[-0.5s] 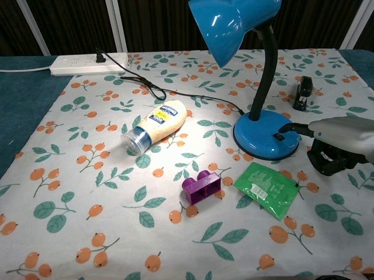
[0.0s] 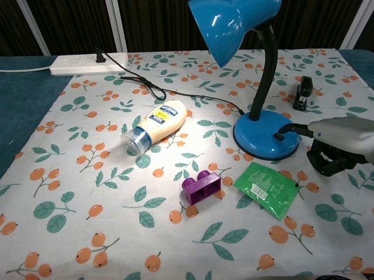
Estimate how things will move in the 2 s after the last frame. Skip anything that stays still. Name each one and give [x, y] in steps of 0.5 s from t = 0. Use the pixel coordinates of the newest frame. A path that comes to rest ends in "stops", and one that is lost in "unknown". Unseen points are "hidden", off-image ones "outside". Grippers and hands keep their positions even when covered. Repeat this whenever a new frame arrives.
robot's right hand: [320, 160] [318, 160] [318, 163] [318, 166] [318, 168]

